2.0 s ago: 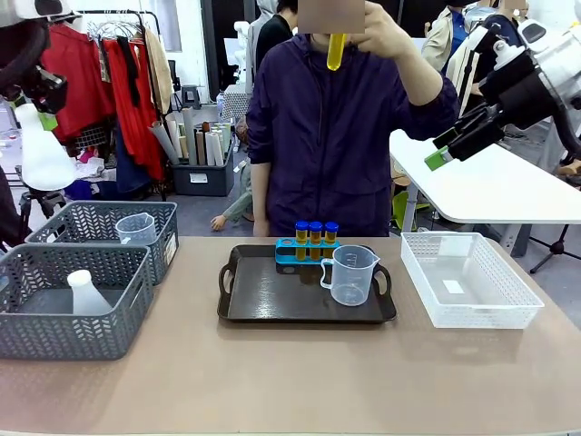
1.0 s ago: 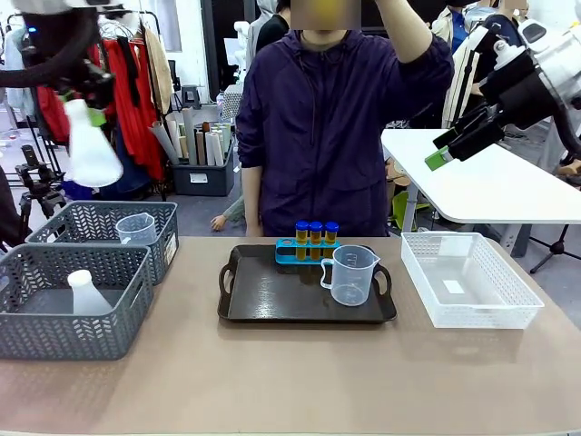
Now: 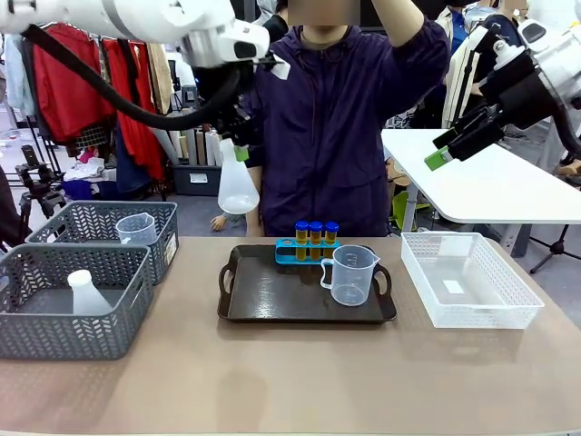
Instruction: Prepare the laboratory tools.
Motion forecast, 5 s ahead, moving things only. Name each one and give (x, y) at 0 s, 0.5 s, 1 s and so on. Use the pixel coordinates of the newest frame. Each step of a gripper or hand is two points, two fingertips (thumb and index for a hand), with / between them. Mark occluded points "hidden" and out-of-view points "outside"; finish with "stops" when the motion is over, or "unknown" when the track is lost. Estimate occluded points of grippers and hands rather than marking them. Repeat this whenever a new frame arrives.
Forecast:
translucent white conical flask: (237, 178) (259, 199) (267, 216) (266, 221) (261, 218) (255, 213) (251, 210) (251, 210) (261, 227) (275, 247) (281, 260)
blue-capped test tube of yellow liquid: hidden (313, 65) (297, 134) (286, 202) (286, 224) (286, 235) (287, 242) (287, 242) (287, 242) (287, 242) hidden
hand on the right: outside (316, 46)/(311, 40) (301, 120)/(297, 115) (289, 190)/(284, 189) (301, 206)/(296, 208) (324, 211)/(318, 213) (338, 213)/(331, 216) outside outside outside outside
robot's left gripper: (241, 156)/(230, 148) (266, 179)/(256, 171) (274, 203)/(265, 196) (275, 205)/(265, 197) (265, 198)/(255, 190) (255, 191)/(246, 184) (257, 193)/(247, 185) (257, 193)/(247, 185) (262, 203)/(252, 195) (288, 231)/(279, 222) (293, 250)/(285, 241)

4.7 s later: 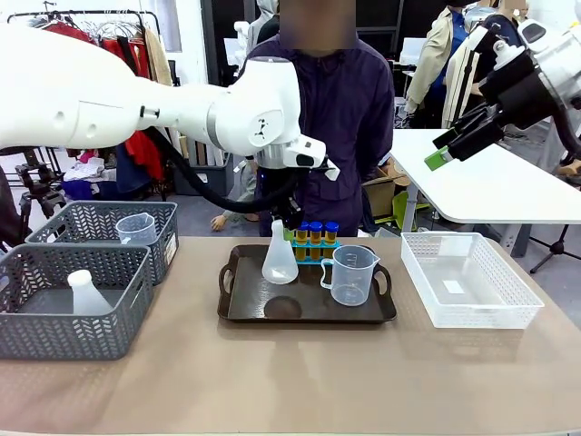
translucent white conical flask: (280, 253) (282, 264) (283, 272) stops
robot's left gripper: (290, 238)/(282, 230) (294, 253)/(286, 244) (293, 260)/(286, 251) (294, 261)/(284, 249) (297, 261)/(279, 242) (296, 264)/(278, 245) (298, 263)/(280, 244) (300, 262)/(281, 243) (300, 231)/(282, 217) (284, 194)/(271, 183) (261, 180)/(250, 163)

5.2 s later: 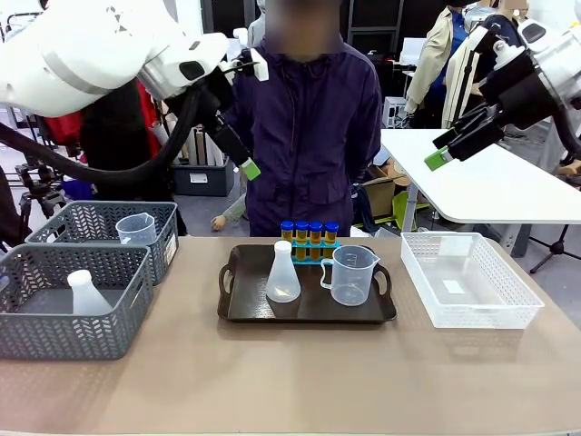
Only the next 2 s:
robot's left gripper: (255, 176)/(242, 157) (248, 167)/(234, 148) stops

